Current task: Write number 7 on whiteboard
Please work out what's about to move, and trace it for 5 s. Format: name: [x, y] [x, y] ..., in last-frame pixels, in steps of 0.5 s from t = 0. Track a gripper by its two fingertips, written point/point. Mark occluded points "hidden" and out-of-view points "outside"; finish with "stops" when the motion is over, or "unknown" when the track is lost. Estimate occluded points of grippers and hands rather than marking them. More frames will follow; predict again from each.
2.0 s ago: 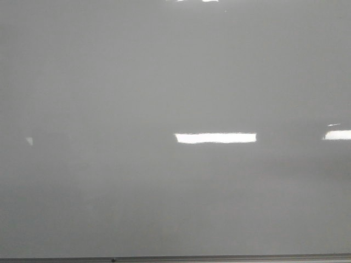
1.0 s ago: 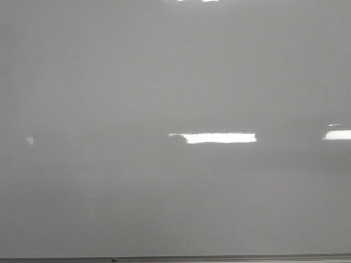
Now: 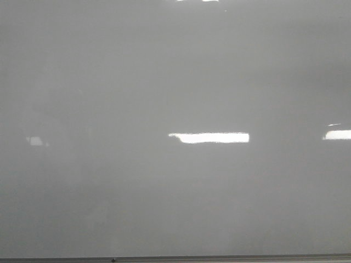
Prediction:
black whiteboard marker with taped red magnet: hidden hidden hidden hidden hidden hidden hidden [22, 25] [116, 65] [148, 68] [150, 66]
left gripper: outside outside outside outside outside outside outside [8, 63]/[3, 51] [84, 116]/[85, 102] [108, 131]/[112, 115] [111, 128]/[116, 111]
right gripper: outside outside outside outside outside outside outside outside outside [262, 57]/[236, 31] [193, 66]/[171, 35]

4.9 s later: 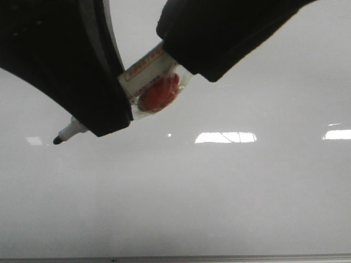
black whiteboard marker with taped red magnet: [152, 66] [143, 65] [285, 9] [308, 0] [240, 0] [250, 9] [253, 50] [261, 57] [278, 21] [286, 21] [287, 21]
left gripper: [113, 129]/[118, 113] [101, 122]/[108, 103] outside outside outside outside outside outside [5, 18]/[30, 10] [189, 66]/[195, 50] [241, 83]/[230, 68]
right gripper: [193, 67]/[171, 36] [192, 63]/[168, 32] [348, 1]/[336, 1] outside [262, 0]/[257, 0] [268, 11]/[262, 3] [269, 54]/[264, 42] [293, 61]/[285, 47] [337, 22]/[323, 4] [347, 20]/[333, 2] [347, 20]/[333, 2]

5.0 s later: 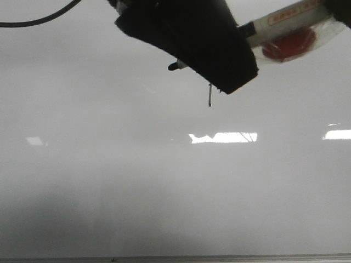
black whiteboard marker with taped red magnet: [287, 21] [282, 18] hidden hidden hidden [0, 52] [0, 61] stops
left gripper: [242, 83]/[230, 68] [240, 74]/[224, 68] outside outside outside [6, 45]/[1, 66] [11, 51]/[3, 83] outside outside outside outside

